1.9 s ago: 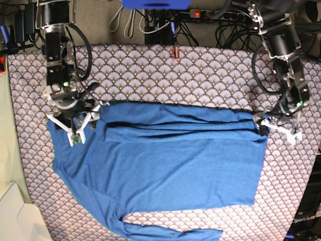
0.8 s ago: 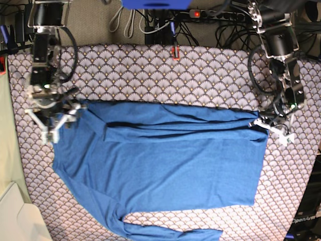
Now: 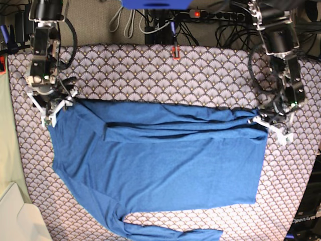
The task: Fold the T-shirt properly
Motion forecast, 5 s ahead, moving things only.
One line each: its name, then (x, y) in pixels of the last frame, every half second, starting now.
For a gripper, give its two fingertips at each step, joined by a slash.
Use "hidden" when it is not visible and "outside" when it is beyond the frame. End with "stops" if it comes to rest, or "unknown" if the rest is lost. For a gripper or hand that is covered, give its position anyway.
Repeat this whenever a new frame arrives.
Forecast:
blue long-sleeved T-shirt: (157, 160) (157, 160) (159, 156) (160, 149) (161, 143) stops
robot's left gripper: (262, 123)/(260, 123) (262, 120)/(260, 120) (268, 114)/(267, 114) (273, 106)/(271, 106) (279, 96)/(277, 96) (278, 96)/(276, 96) (278, 96)/(276, 96) (277, 99)/(276, 99) (276, 101)/(274, 101) (276, 101)/(274, 102) (276, 104)/(274, 105)
robot's right gripper: (67, 106)/(53, 107) (61, 106)/(60, 106) (57, 104)/(56, 104) (55, 91)/(54, 91) (50, 77)/(49, 78) (59, 85)/(59, 85) (58, 96)/(54, 97) (66, 93)/(51, 96) (83, 85)/(66, 90) (79, 93)/(62, 97) (71, 95)/(69, 96)

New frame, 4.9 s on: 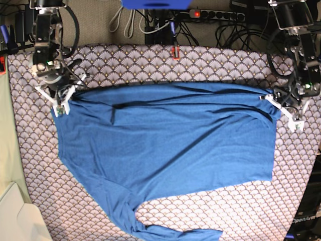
blue long-sleeved T-shirt: (161, 143) (161, 140) (160, 132) (160, 126) stops
robot's left gripper: (276, 104)/(274, 104) (276, 102)/(275, 102) (277, 88)/(275, 88) (278, 82)/(277, 82) (279, 82)/(277, 82) (283, 79)/(272, 78) (292, 80)/(274, 80) (306, 111)/(288, 114) (292, 151)/(273, 156) (289, 169)/(271, 174) (282, 168)/(264, 172)
robot's right gripper: (72, 95)/(70, 96) (66, 87)/(65, 87) (66, 63)/(65, 63) (67, 58)/(65, 58) (66, 58)/(65, 59) (67, 59)/(56, 63) (55, 62)/(41, 65) (47, 99)/(33, 102) (79, 155)/(66, 158) (82, 171)/(69, 172) (91, 175)/(78, 176)

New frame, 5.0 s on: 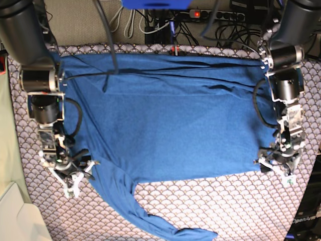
blue long-sleeved T-shirt: (159, 126) (159, 126) (159, 126) (159, 126) (159, 126) (159, 126) (159, 126) (159, 126) (159, 122) (160, 117) (158, 110)
robot's left gripper: (282, 168)/(264, 172) (283, 168)/(265, 172) (284, 168)/(267, 172) (284, 167)/(267, 172) (281, 151)/(265, 156) (271, 157)/(255, 161) (273, 157)/(256, 161) (265, 159)/(264, 160) (267, 165)/(266, 166) (264, 159)/(263, 159) (273, 153)/(272, 154)
robot's right gripper: (91, 175)/(78, 176) (88, 169)/(75, 171) (90, 164)/(78, 166) (85, 165)/(84, 165) (85, 165)/(84, 165) (85, 165)/(84, 165) (85, 165)/(84, 165) (85, 165)/(84, 165) (72, 168)/(71, 168) (64, 158)/(63, 158) (64, 140)/(63, 141)

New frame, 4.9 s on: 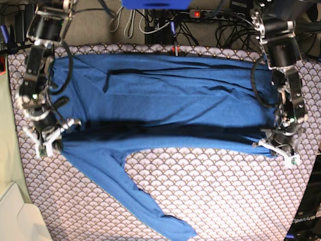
blue long-sleeved T-shirt: (159, 111) (157, 105) (156, 100) stops
robot's left gripper: (272, 154)/(271, 154) (277, 140)/(276, 140) (277, 119)/(275, 120) (274, 111)/(273, 111) (278, 106)/(268, 108) (290, 109)/(268, 112) (291, 110)/(269, 113) (290, 111)/(268, 114) (290, 111)/(268, 114) (288, 116)/(265, 120) (288, 116)/(265, 119)
robot's right gripper: (62, 148)/(62, 148) (65, 126)/(64, 126) (60, 108)/(60, 108) (63, 98)/(62, 98) (63, 97)/(60, 98) (54, 97)/(34, 102) (83, 149)/(64, 157) (108, 169)/(91, 172) (107, 170)/(90, 169) (112, 171)/(97, 170) (109, 167)/(105, 167)

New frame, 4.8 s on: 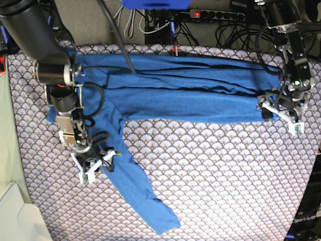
blue long-sleeved T-shirt: (155, 98) (155, 98) (157, 97) (161, 95) stops
robot's left gripper: (287, 116)/(265, 119) (288, 115)/(265, 119) (288, 115)/(265, 119) (291, 118)/(268, 120) (293, 118)/(269, 120) (293, 118)/(268, 120) (292, 118)/(268, 120) (295, 124)/(269, 126) (270, 153)/(243, 152) (173, 190)/(147, 182) (168, 187)/(145, 180)
robot's right gripper: (114, 168)/(101, 168) (107, 166)/(106, 166) (120, 158)/(119, 159) (154, 131)/(153, 131) (171, 103)/(170, 103) (183, 87)/(182, 87) (186, 75)/(185, 75) (185, 75)/(184, 76) (192, 63)/(177, 77) (179, 75)/(162, 89) (174, 82)/(156, 95)

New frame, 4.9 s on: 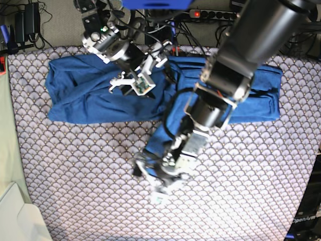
robot's left gripper: (160, 183)/(137, 176) (160, 184)/(137, 177) (154, 169)/(131, 160) (156, 164)/(134, 155) (146, 159)/(145, 159) (137, 168)/(136, 168) (173, 161)/(172, 161) (227, 144)/(226, 144) (254, 113)/(253, 113) (273, 119)/(272, 120) (272, 110)/(271, 110)
robot's right gripper: (174, 81)/(156, 95) (175, 83)/(157, 97) (177, 86)/(159, 100) (178, 87)/(159, 101) (178, 88)/(159, 102) (172, 91)/(153, 105) (171, 94)/(152, 108) stops

